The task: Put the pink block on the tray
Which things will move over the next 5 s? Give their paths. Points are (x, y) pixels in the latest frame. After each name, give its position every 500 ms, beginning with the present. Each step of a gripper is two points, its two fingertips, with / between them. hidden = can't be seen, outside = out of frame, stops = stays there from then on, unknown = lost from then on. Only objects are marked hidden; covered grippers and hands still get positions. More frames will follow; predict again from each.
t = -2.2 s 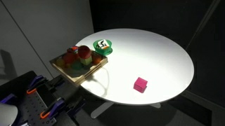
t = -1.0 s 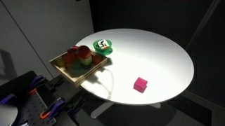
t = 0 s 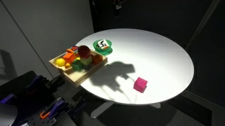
gripper: (116, 17)/(99, 14) (125, 29)/(108, 23) (128, 29)/(111, 24) (128, 29)/(111, 24) (127, 39)/(111, 32) (130, 50)/(115, 43) (138, 57)/(123, 50) (143, 65)/(129, 57) (149, 72)/(134, 63) (148, 73)/(134, 64) (147, 74)/(133, 65)

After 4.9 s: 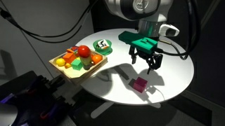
pink block: (140, 85) (140, 85) (140, 85) (140, 85) (141, 85) (141, 85) (139, 78) (131, 69) (123, 61) (118, 53) (116, 52)
gripper: (148, 73)/(134, 64) (145, 78)/(132, 69) (148, 82)/(134, 73) (150, 86)/(137, 76) (149, 88)/(137, 79) (146, 87)/(139, 81) (145, 80)/(137, 75) (137, 70)/(129, 66) (127, 61)/(119, 58) (122, 54)/(115, 50) (120, 53)/(114, 49)

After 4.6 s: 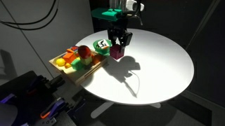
pink block: (117, 52) (116, 52) (116, 52) (110, 45) (101, 36) (91, 35) (80, 34) (74, 36) (72, 38) (74, 45) (75, 48)
gripper: (121, 53)/(114, 49) (120, 53)/(114, 49) (120, 53)/(113, 49) (118, 44)/(111, 42) (105, 36)/(98, 34) (94, 34)/(87, 33) (84, 33)/(77, 33) (79, 34)/(71, 35) (77, 36)/(69, 37) (78, 44)/(71, 44) (80, 47)/(73, 47)

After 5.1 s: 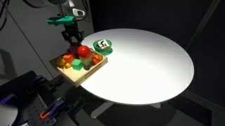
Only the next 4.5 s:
gripper: (80, 47)/(73, 47) (82, 46)/(71, 46) (83, 43)/(71, 43) (86, 38)/(74, 38) (84, 37)/(73, 36) (77, 36)/(67, 33) (73, 30)/(64, 27) (71, 21)/(62, 18) (72, 16)/(64, 13) (73, 16)/(64, 13)

